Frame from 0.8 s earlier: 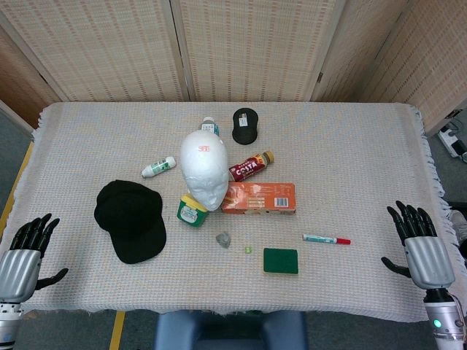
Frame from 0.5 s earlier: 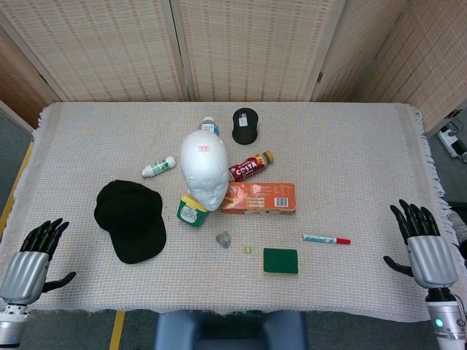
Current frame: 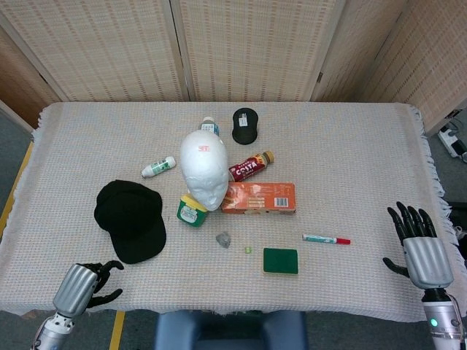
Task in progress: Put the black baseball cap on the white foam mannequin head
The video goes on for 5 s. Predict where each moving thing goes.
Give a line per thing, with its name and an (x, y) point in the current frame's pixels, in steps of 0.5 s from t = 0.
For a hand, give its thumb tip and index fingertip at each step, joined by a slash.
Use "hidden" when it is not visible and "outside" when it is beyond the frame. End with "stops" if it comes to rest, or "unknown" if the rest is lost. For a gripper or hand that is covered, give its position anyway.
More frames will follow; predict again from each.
black baseball cap: (131, 220) (131, 220) (131, 220) (130, 220) (121, 210) (113, 196) (104, 169) (119, 136) (180, 122) (200, 161) (201, 172)
left robot hand: (121, 291)/(123, 268) (147, 284)/(149, 272) (145, 269)/(150, 256) (140, 261)/(144, 248) (119, 249)/(121, 236) (97, 232)/(96, 220) (77, 203)/(74, 195) (86, 173)/(83, 165) (144, 156)/(142, 147) (167, 189)/(166, 181) (159, 210)/(154, 177)
right robot hand: (384, 259)/(388, 208) (389, 257)/(395, 205) (389, 259)/(393, 208) (389, 261)/(392, 209) (386, 264)/(388, 212) (384, 267)/(385, 215) (385, 269)/(385, 215) (387, 268)/(388, 214) (393, 265)/(396, 211) stops

